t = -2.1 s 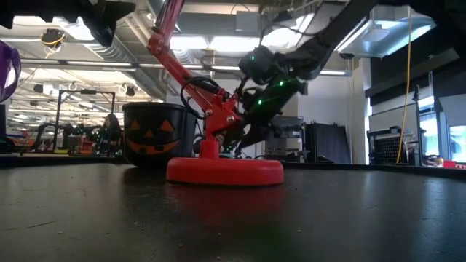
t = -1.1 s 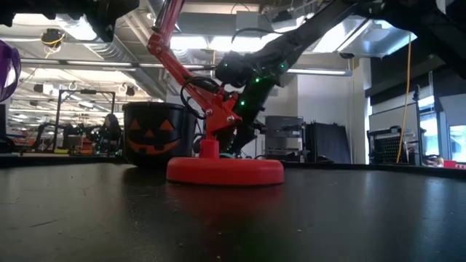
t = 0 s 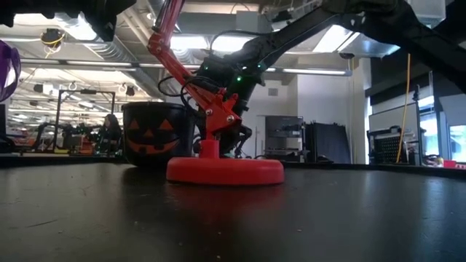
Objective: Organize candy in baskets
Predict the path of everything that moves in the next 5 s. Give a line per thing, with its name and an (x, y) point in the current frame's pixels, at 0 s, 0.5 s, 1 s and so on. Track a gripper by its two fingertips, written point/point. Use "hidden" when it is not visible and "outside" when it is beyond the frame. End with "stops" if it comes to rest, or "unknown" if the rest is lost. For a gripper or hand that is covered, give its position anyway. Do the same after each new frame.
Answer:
black jack-o'-lantern bucket: (158, 135) (157, 135) (153, 135) (147, 135) (142, 135) (138, 135) stops
light green candy: hidden hidden hidden hidden hidden hidden hidden hidden hidden (225, 139) (236, 128)
right gripper: (223, 156)/(210, 154) (221, 157)/(205, 154) (205, 152)/(175, 146) (200, 153)/(174, 148) (195, 154)/(172, 151) (193, 155)/(174, 154) (203, 158)/(189, 156) (213, 160)/(205, 158) (223, 157)/(218, 156) (228, 141)/(224, 138) (242, 130)/(236, 125)

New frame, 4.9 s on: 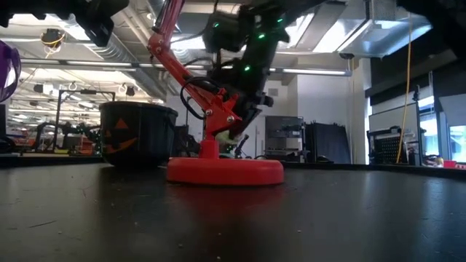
light green candy: (226, 138) (277, 88) hidden hidden hidden hidden hidden hidden hidden hidden hidden
left gripper: (130, 3)/(115, 0) (131, 4)/(116, 0) (131, 4)/(116, 0) (133, 12)/(116, 0) (134, 20)/(119, 0) (132, 18)/(115, 0) (132, 18)/(115, 0) (132, 18)/(115, 0) (132, 18)/(115, 0) (132, 19)/(116, 0) (134, 22)/(119, 1)
right gripper: (232, 139)/(226, 135) (282, 92)/(277, 87) outside outside outside outside outside outside outside outside outside

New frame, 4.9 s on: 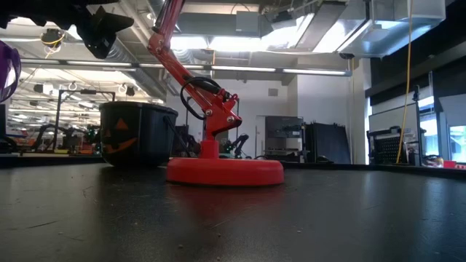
left gripper: (134, 21)/(119, 1) (133, 24)/(119, 2) (133, 26)/(119, 2) (133, 26)/(119, 3) (132, 27)/(119, 3) (132, 29)/(118, 6) (132, 32)/(119, 10) (133, 35)/(120, 14) (133, 39)/(121, 20) (133, 43)/(122, 25) (133, 45)/(122, 28)
right gripper: outside outside (351, 32)/(353, 30) (336, 30)/(338, 28) (284, 23)/(286, 22) (252, 16)/(254, 16) (248, 22)/(257, 29) (245, 34)/(257, 45) (241, 80)/(240, 83) (237, 125)/(223, 121) (233, 139)/(217, 134)

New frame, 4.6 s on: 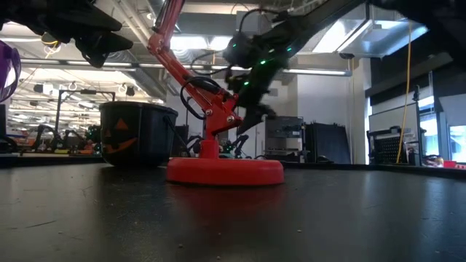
right gripper: (236, 135)/(219, 128) (233, 141)/(217, 135) (230, 147)/(214, 142) (226, 153)/(212, 149) (224, 151)/(211, 148) (217, 150)/(211, 147) (230, 157)/(225, 155) (233, 158)/(228, 156) (223, 154)/(217, 152) (223, 156)/(218, 154) (245, 160)/(240, 158)

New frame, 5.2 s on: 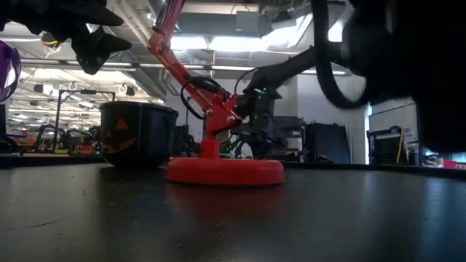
left gripper: (133, 44)/(124, 22) (133, 46)/(125, 24) (133, 47)/(124, 24) (131, 46)/(122, 22) (130, 46)/(120, 22) (125, 47)/(114, 21) (119, 46)/(106, 16) (116, 45)/(102, 17) stops
right gripper: (258, 162)/(254, 160) (243, 161)/(239, 159) (229, 159)/(225, 156) (219, 155)/(212, 152) (206, 141)/(193, 138) (195, 134)/(179, 133) (201, 148)/(184, 148) (201, 148)/(184, 147) (206, 149)/(186, 146) (212, 146)/(194, 143) (217, 145)/(202, 140)

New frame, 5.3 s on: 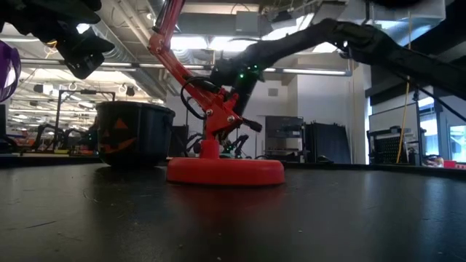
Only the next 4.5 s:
black jack-o'-lantern bucket: (135, 135) (135, 135) (135, 135) (135, 135) (135, 135) (135, 135) (133, 134) (123, 133) (113, 132) (105, 131)
left gripper: (115, 47)/(101, 19) (118, 48)/(104, 22) (116, 47)/(103, 21) (116, 48)/(103, 20) (122, 53)/(112, 28) (142, 70)/(141, 56) (158, 88)/(162, 79) (167, 90)/(172, 83) (176, 93)/(183, 87) (183, 95)/(191, 90)
right gripper: (218, 148)/(204, 143) (212, 150)/(207, 147) (213, 155)/(208, 152) (212, 148)/(207, 145) (219, 131)/(216, 128) (259, 104)/(257, 103) (286, 98)/(283, 98) (297, 99)/(294, 98) (308, 100)/(305, 99) (317, 101)/(314, 100)

